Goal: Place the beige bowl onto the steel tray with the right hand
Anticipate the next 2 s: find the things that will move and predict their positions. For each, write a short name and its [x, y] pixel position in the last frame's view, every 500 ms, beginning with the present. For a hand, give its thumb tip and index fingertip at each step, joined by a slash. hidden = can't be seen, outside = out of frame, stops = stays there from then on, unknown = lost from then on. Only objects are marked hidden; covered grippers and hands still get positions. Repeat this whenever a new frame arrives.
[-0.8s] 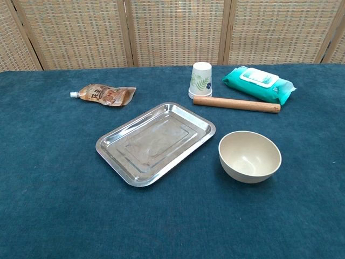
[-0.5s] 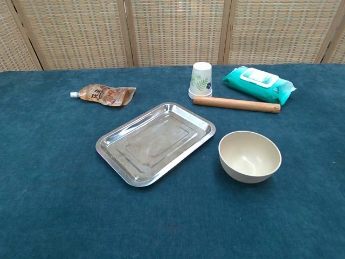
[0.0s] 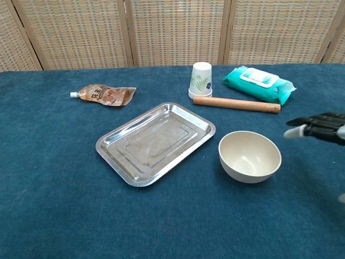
beige bowl: [250, 156] [253, 148] [245, 132] [184, 113] [161, 115]
right robot hand: [340, 199]/[285, 135] [304, 181]/[282, 149] [265, 158]/[270, 151] [204, 134]/[207, 128] [180, 130]/[178, 125]

